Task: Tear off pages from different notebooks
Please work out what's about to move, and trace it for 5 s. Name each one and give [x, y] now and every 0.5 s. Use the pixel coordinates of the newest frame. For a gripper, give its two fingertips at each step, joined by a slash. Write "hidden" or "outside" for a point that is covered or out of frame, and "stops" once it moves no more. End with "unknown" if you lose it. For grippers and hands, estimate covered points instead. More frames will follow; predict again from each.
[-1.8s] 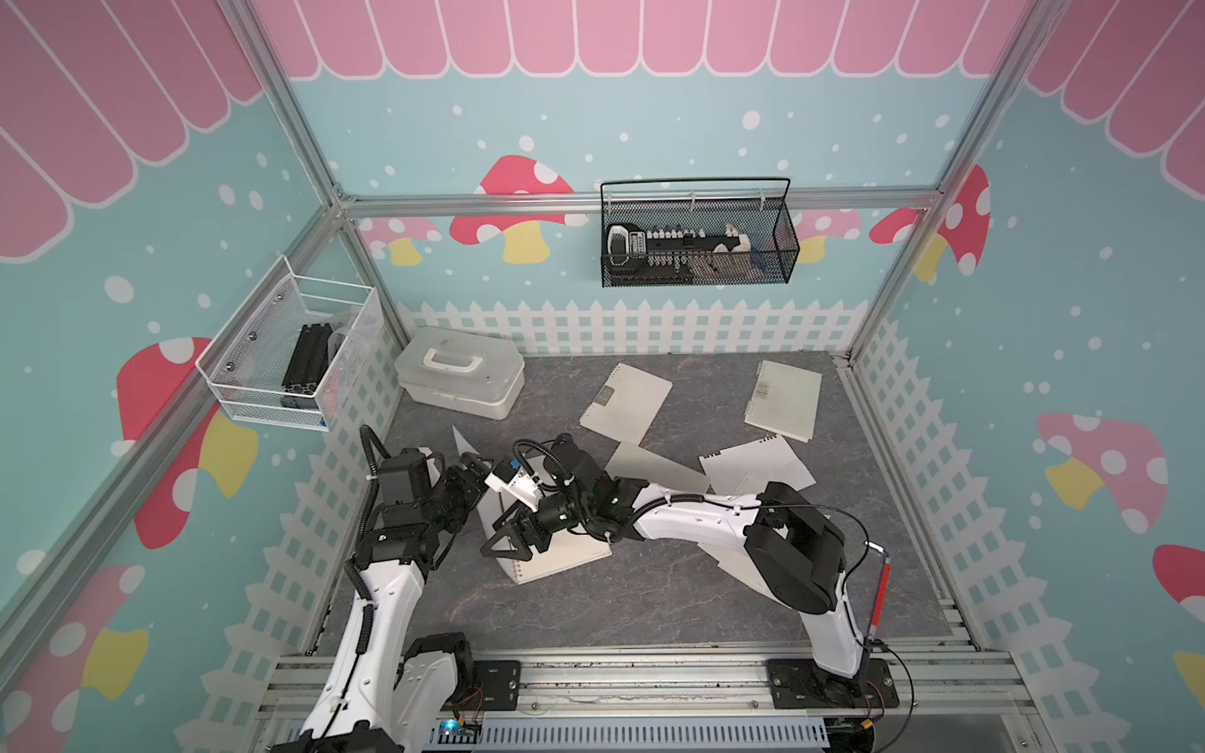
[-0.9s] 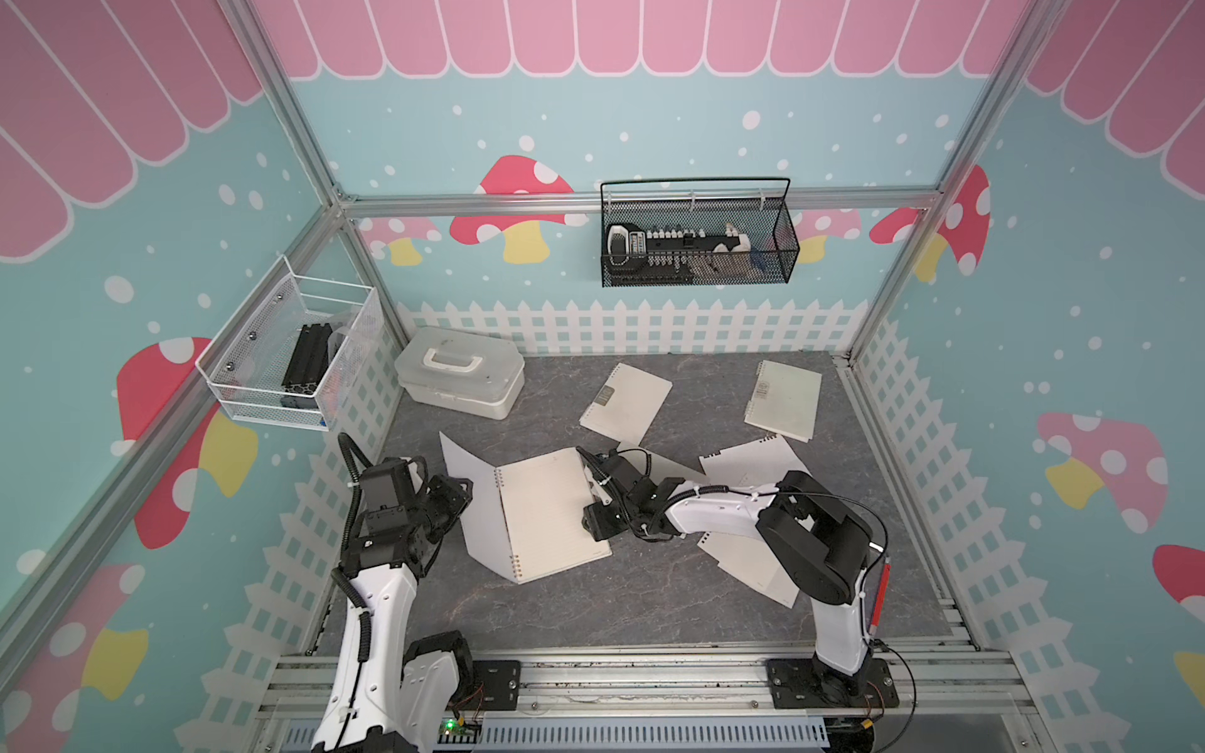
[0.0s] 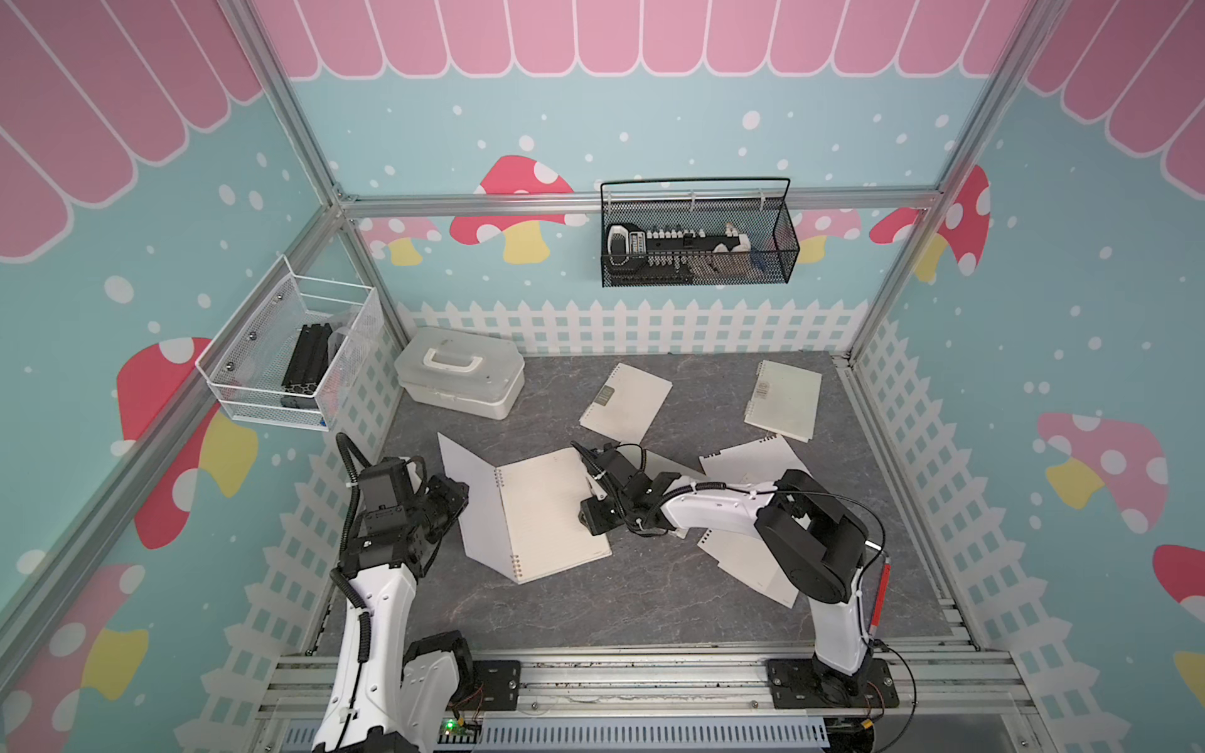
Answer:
large spiral notebook with cream pages: [529, 512] [527, 512] [527, 511] [527, 510] [527, 510] [529, 509] [506, 520] [487, 521] [480, 515] [489, 512] [506, 512]
robot's left gripper: [463, 491]/[466, 487] [464, 490]/[466, 486] [466, 486]/[467, 485] [467, 484]/[468, 484] [467, 484]/[468, 484] [452, 509]/[473, 478] [404, 496]/[436, 453] [486, 515]/[508, 484] [499, 507]/[518, 477] [508, 498]/[525, 471] [539, 479]/[567, 452]
robot's right gripper: [581, 518]/[599, 511] [580, 516]/[595, 510] [576, 514]/[591, 506] [578, 513]/[594, 502] [576, 517]/[595, 505] [576, 518]/[599, 506] [576, 519]/[593, 511] [559, 512]/[574, 505] [535, 506]/[546, 502] [547, 507]/[552, 507] [574, 502]/[575, 502]

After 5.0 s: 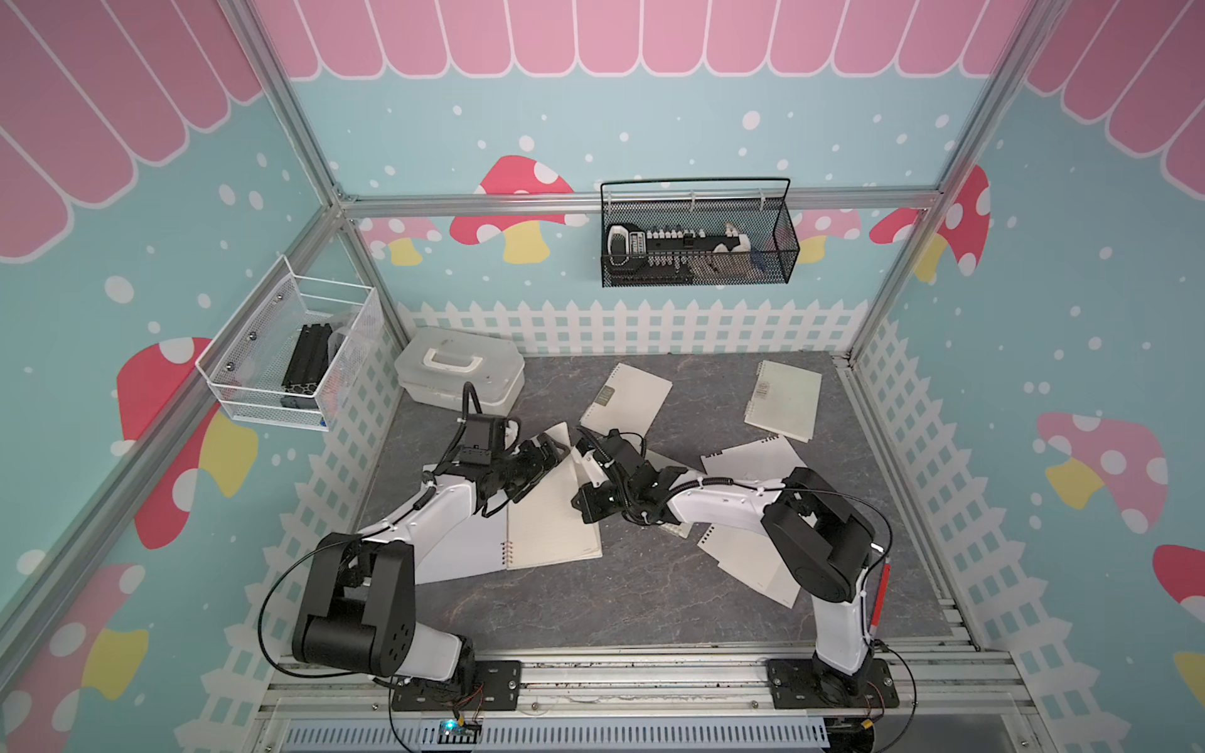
large spiral notebook with cream pages: [506, 512] [526, 510] [546, 499] [544, 506] [548, 503] [547, 499] [546, 497] [546, 495] [543, 488] stops
grey-green notebook: [655, 488] [674, 485] [691, 482] stops
loose white page: [759, 471] [773, 476] [789, 474] stops
robot's left gripper: [539, 479]/[567, 452] [565, 467]/[598, 445] [591, 462]/[627, 447] [580, 460]/[620, 448] [593, 462]/[594, 462] [586, 459]/[587, 459] [588, 459]/[589, 459] [589, 458]/[590, 458] [589, 457]/[590, 456] [588, 460]/[593, 457] [571, 462]/[596, 445]
robot's right gripper: [574, 502]/[575, 502] [590, 509]/[592, 508] [608, 508]/[609, 507] [602, 510]/[603, 509] [605, 511]/[607, 508] [592, 496]/[603, 490] [588, 499]/[598, 493] [591, 489]/[598, 485] [588, 489]/[598, 485] [602, 486]/[604, 485] [609, 485]/[610, 485]

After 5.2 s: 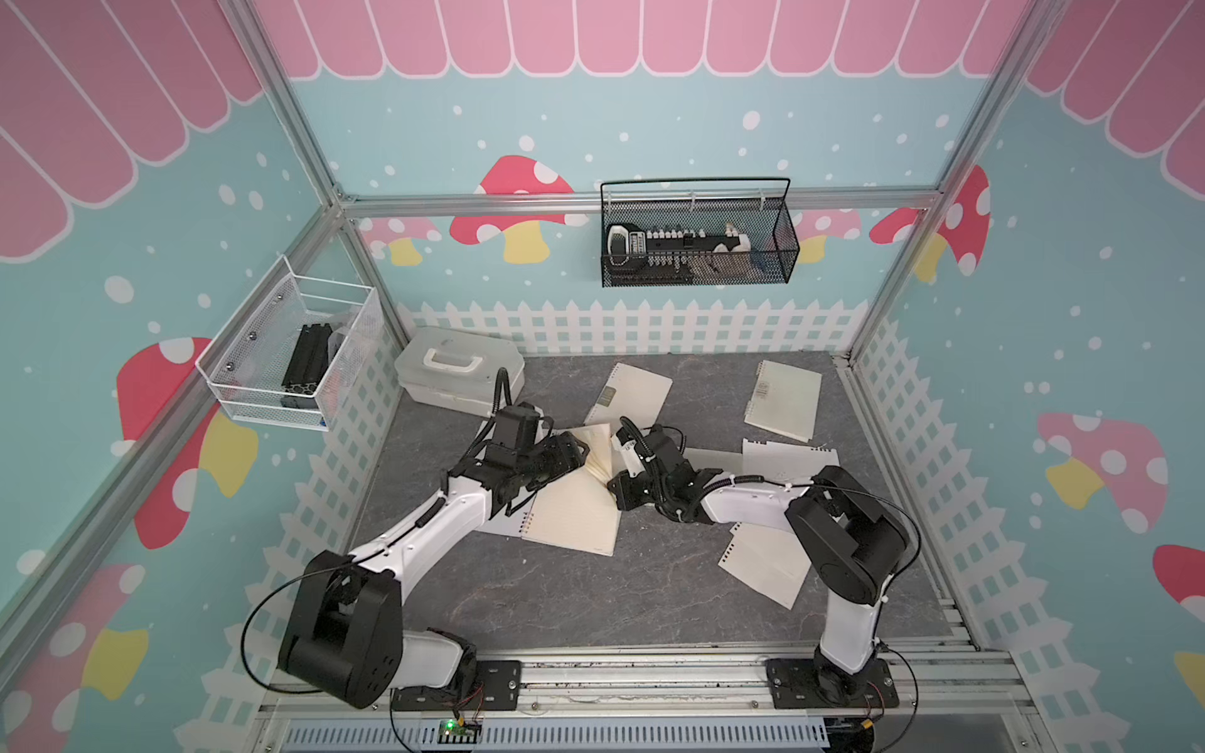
robot's left gripper: [561, 464]/[588, 449] [580, 487]/[604, 478] [593, 477]/[602, 474] [592, 475]/[593, 475] [573, 468]/[573, 468] [529, 466]/[530, 465] [519, 483]/[532, 472] [470, 475]/[494, 450] [559, 450]/[590, 437] [573, 463]/[595, 452] [583, 459]/[593, 454]

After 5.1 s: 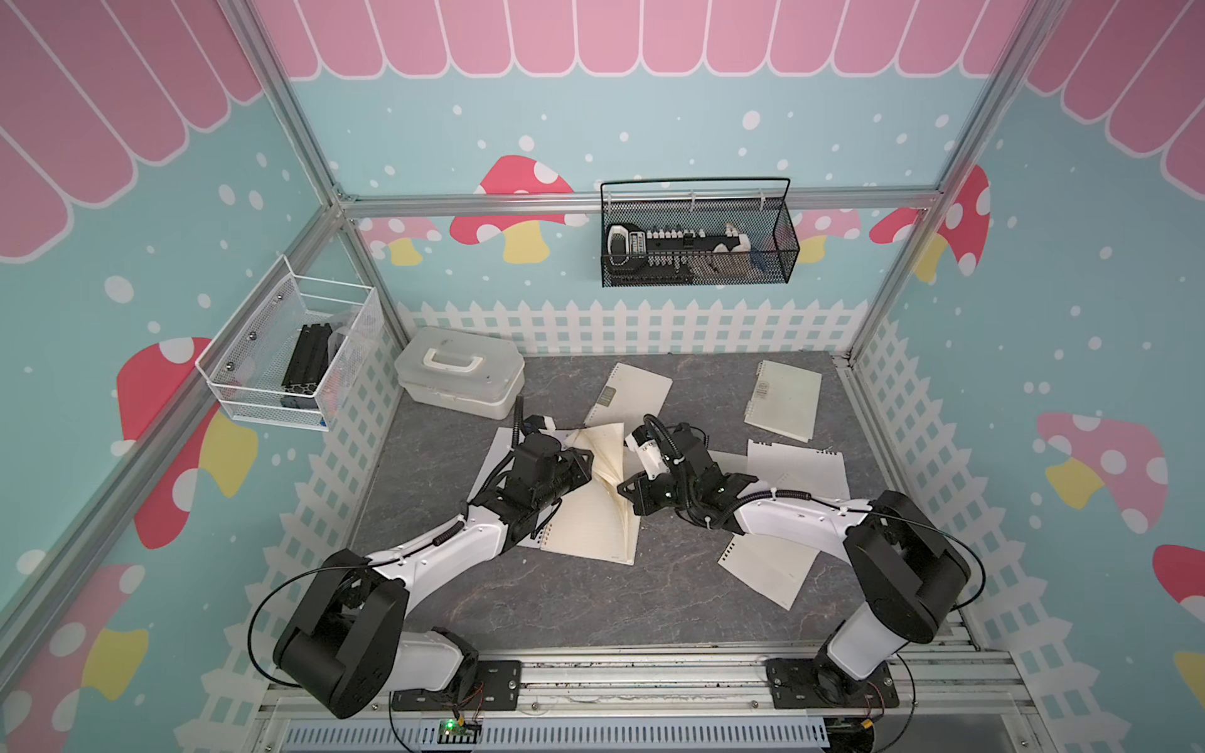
large spiral notebook with cream pages: [554, 493] [554, 493] [533, 508] [514, 528] [512, 526] [537, 503] [558, 492] [550, 493] [542, 495] [546, 494] [553, 493]
small beige notebook with grey label: [627, 403] [627, 403] [627, 403] [627, 403] [627, 403] [643, 398] [666, 390] stops
robot's left gripper: [584, 459]/[592, 455] [590, 452]/[590, 451] [553, 458]/[553, 458] [473, 470]/[474, 469] [467, 490]/[467, 489] [558, 425]/[559, 425] [551, 447]/[552, 446] [552, 458]/[553, 458] [551, 468]/[552, 467] stops
robot's right gripper: [619, 489]/[620, 489] [616, 490]/[619, 489] [607, 490]/[612, 488] [606, 484]/[617, 480] [599, 489]/[613, 485] [613, 488]/[631, 483] [620, 473]/[641, 470] [626, 456]/[646, 455] [619, 462]/[630, 463] [599, 458]/[609, 460] [605, 473]/[606, 473]

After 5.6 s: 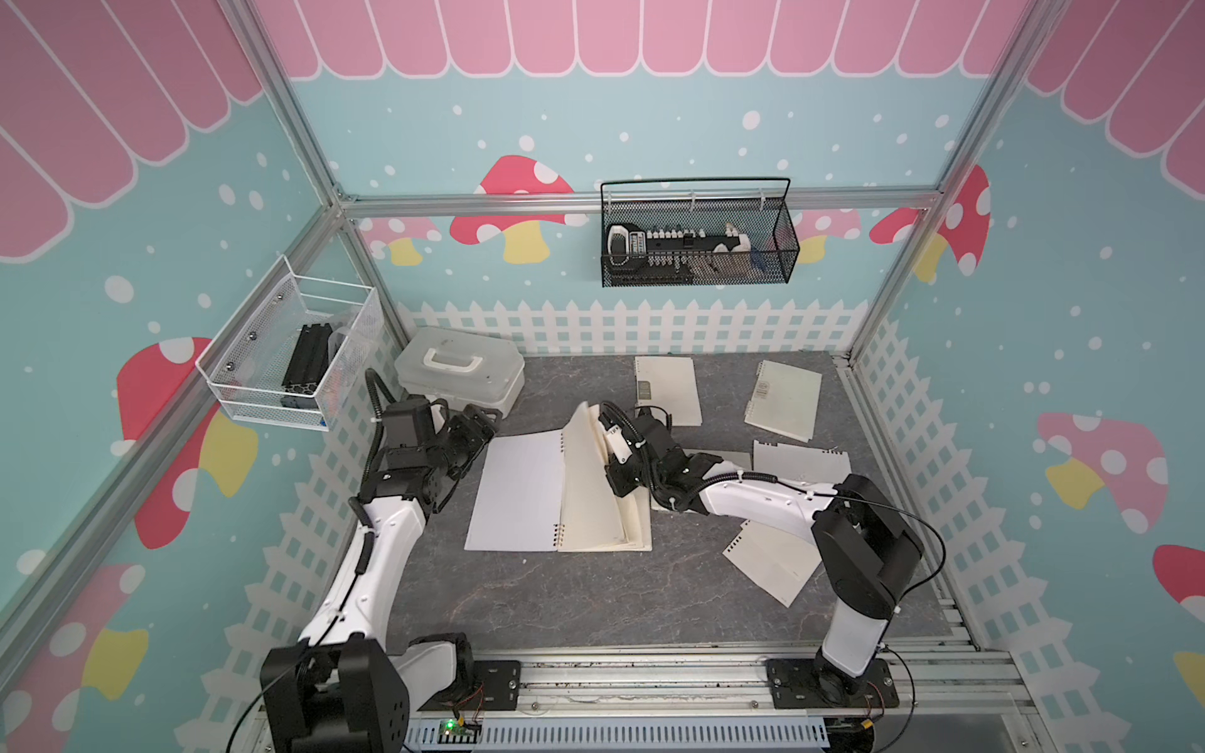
robot's left gripper: [479, 444]/[501, 415] [540, 448]/[561, 422] [552, 431]/[569, 404] [572, 437]/[585, 415] [565, 447]/[576, 423] [568, 442]/[575, 424] [568, 442]/[577, 420] [575, 441]/[579, 430] stops

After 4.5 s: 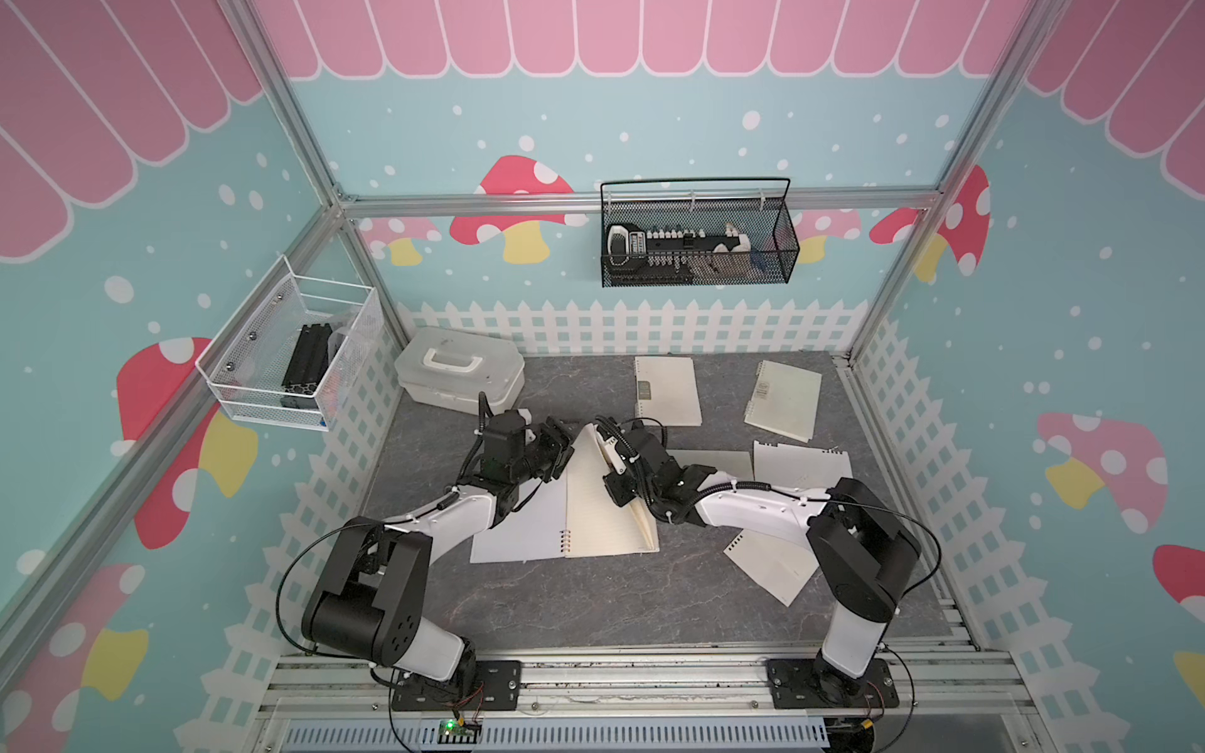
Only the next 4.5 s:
robot's left gripper: [574, 448]/[584, 423] [579, 441]/[585, 427] [580, 440]/[580, 439] [574, 441]/[574, 440] [551, 452]/[552, 451] [559, 446]/[559, 446] stops
robot's right gripper: [609, 468]/[610, 467] [609, 467]/[610, 467] [609, 465]/[614, 462] [616, 469]/[625, 464] [628, 459]/[649, 450] [593, 492]/[607, 479] [592, 490]/[606, 475] [590, 490]/[604, 475] [588, 497]/[604, 480] [587, 499]/[602, 482]

